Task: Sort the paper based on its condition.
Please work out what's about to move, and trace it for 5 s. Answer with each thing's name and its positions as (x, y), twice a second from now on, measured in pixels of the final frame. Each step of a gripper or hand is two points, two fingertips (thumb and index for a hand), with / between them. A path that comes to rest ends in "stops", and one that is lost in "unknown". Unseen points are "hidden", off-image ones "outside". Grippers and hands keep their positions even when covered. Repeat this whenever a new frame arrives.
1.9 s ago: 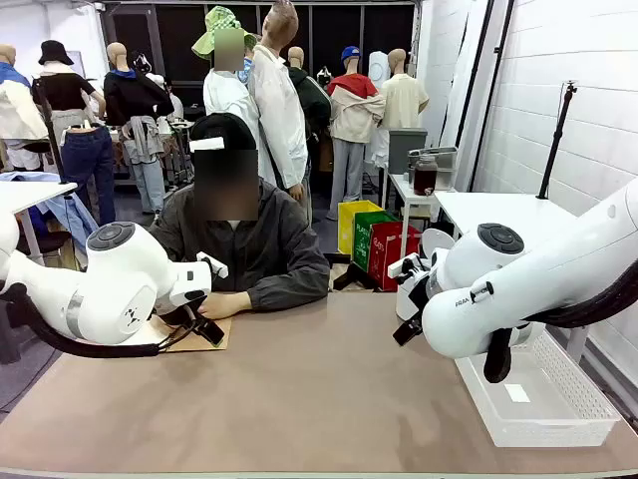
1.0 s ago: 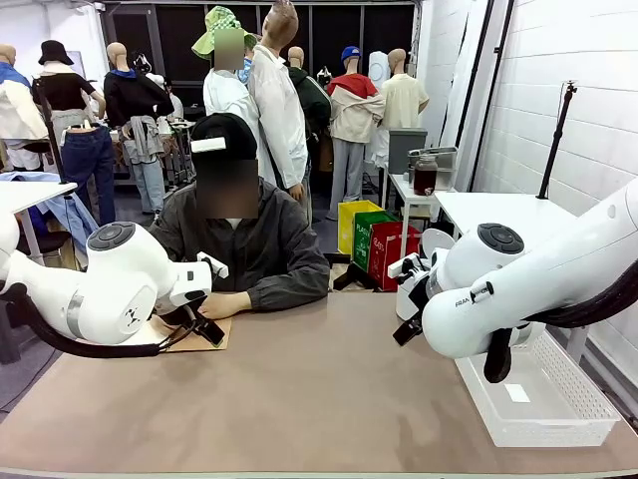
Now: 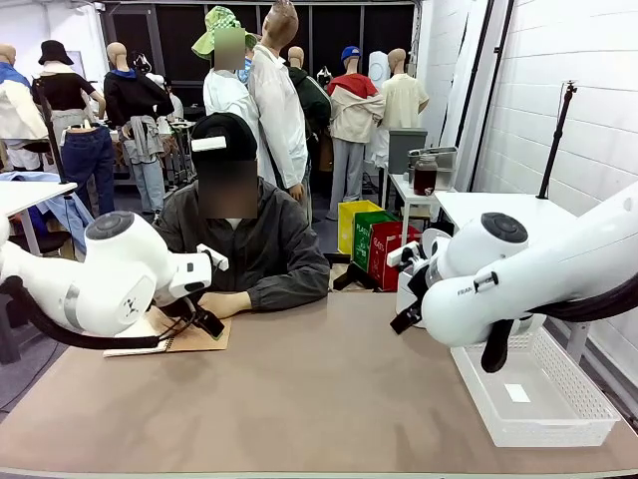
orange pencil: hidden (190, 305) (185, 290) (143, 288) (130, 298) (134, 309) (136, 312) (139, 313) (140, 313) (138, 314) (134, 315)
hand on the left: (185, 309)/(191, 314) (187, 305)/(196, 311) (183, 302)/(192, 306) (157, 290)/(158, 296) (154, 315)/(150, 316) (154, 329)/(153, 333) (154, 331)/(154, 336) (156, 331)/(156, 336) (157, 330)/(157, 336) (155, 331)/(155, 337) (152, 333)/(152, 338)
hand on the right: (194, 299)/(190, 311) (192, 298)/(187, 310) (190, 298)/(185, 309) (186, 299)/(177, 311) (180, 307)/(167, 324) (181, 312)/(164, 335) (179, 317)/(160, 342) (183, 318)/(159, 344) stops
robot's left gripper: (223, 339)/(195, 321) (216, 298)/(187, 279) (208, 262)/(178, 241) (206, 256)/(175, 236) (208, 246)/(181, 227) (208, 247)/(185, 231) stops
robot's right gripper: (423, 314)/(395, 331) (426, 274)/(397, 291) (432, 239)/(403, 257) (432, 235)/(404, 253) (428, 230)/(403, 247) (421, 226)/(401, 242) stops

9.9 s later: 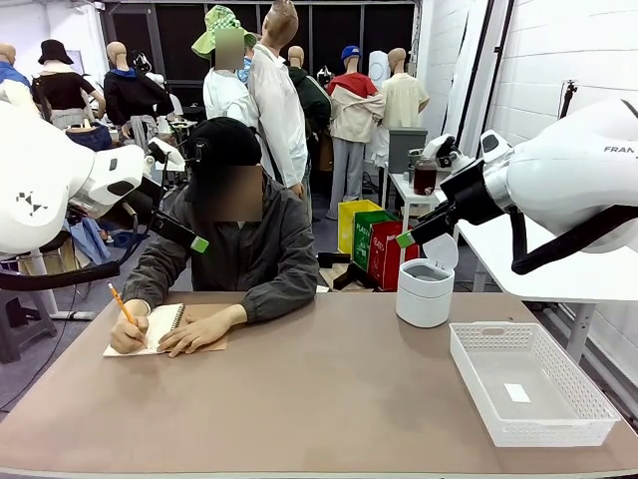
orange pencil: (128, 315) (121, 316) (122, 316) (122, 316) (122, 315) (122, 315) (122, 314) (117, 316) stops
hand on the left: (144, 332)/(144, 339) (139, 334)/(139, 341) (139, 334)/(139, 341) (139, 333)/(139, 340) (138, 333)/(138, 340) (138, 333)/(137, 340) (137, 332)/(137, 339) (133, 333)/(134, 340) (131, 334)/(132, 341) stops

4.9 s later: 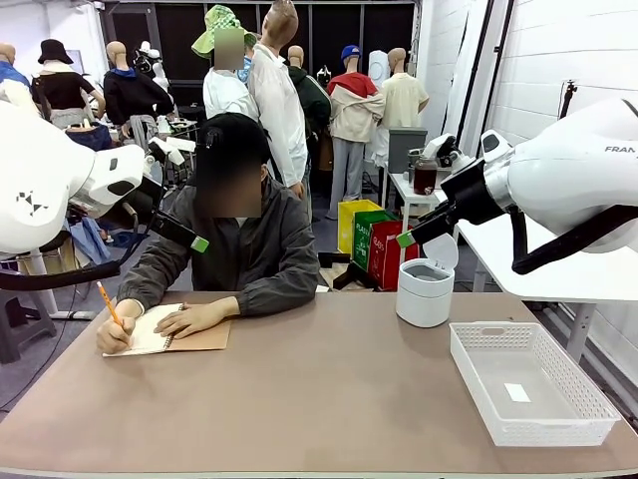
orange pencil: (115, 314) (113, 314) (111, 314) (109, 315) (107, 315) (105, 315) (104, 314) (102, 315) (92, 316) stops
hand on the left: (129, 333)/(128, 341) (127, 333)/(126, 341) (125, 333)/(124, 341) (123, 333)/(122, 341) (122, 334)/(121, 341) (120, 334)/(119, 341) (119, 333)/(118, 341) (118, 333)/(116, 341) (110, 334)/(111, 340) stops

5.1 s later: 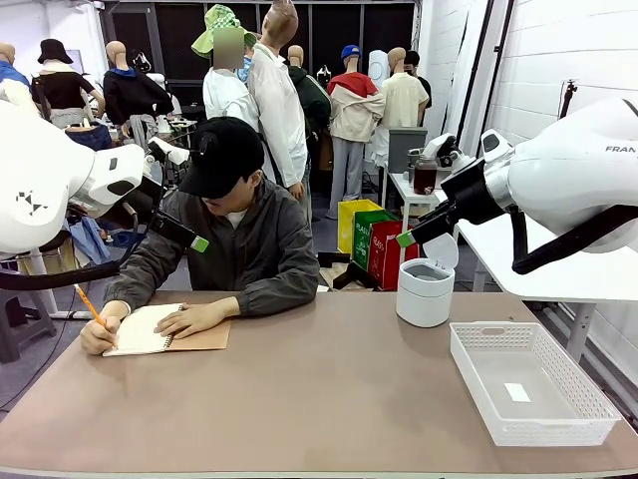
orange pencil: (96, 316) (96, 316) (97, 316) (96, 316) (96, 316) (96, 315) (96, 315) (126, 306) (173, 298) (243, 305) (247, 313)
hand on the left: (112, 334)/(113, 341) (112, 334)/(113, 341) (113, 334)/(113, 341) (111, 335)/(110, 342) (111, 335)/(110, 342) (110, 335)/(108, 342) (109, 334)/(106, 341) (131, 316)/(127, 322) (170, 298)/(163, 301) (165, 318)/(153, 327) (164, 325)/(154, 333)
hand on the right: (182, 306)/(155, 332) (182, 306)/(155, 332) (182, 306)/(155, 332) (182, 306)/(155, 332) (182, 306)/(155, 332) (182, 306)/(155, 332) (182, 306)/(155, 332) (181, 300)/(165, 321) (187, 294)/(186, 306) (231, 300)/(232, 309) (238, 306)/(239, 315)

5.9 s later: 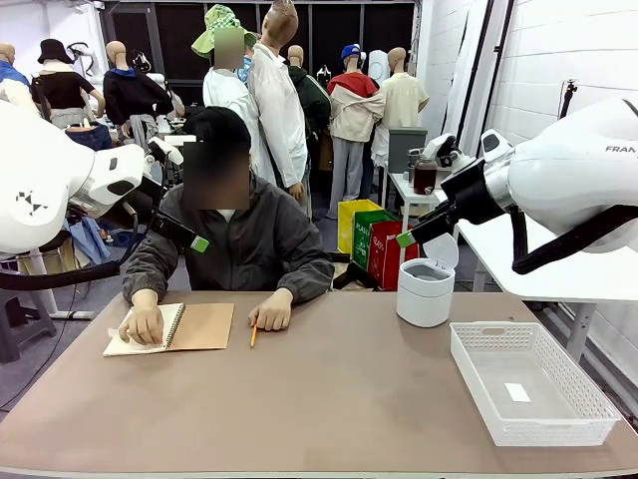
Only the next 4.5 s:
white sheet of notebook paper: (147, 326) (150, 323) (158, 312) (170, 294) (177, 287) (183, 279) (187, 280) (190, 281) (192, 277) (201, 273)
hand on the left: (161, 337)/(157, 344) (161, 337)/(154, 346) (178, 320)/(169, 328) (206, 292)/(196, 298) (190, 283)/(183, 288) (173, 274)/(170, 278) (180, 273)/(177, 278) (187, 272)/(184, 277) (191, 266)/(192, 269) (206, 264)/(217, 259)
hand on the right: (250, 317)/(252, 325) (208, 322)/(202, 339) (185, 323)/(177, 343) (183, 321)/(175, 340) (184, 322)/(176, 340) (184, 323)/(176, 340) (185, 322)/(178, 340) (186, 320)/(179, 339) (203, 264)/(198, 286) (213, 271)/(208, 277)

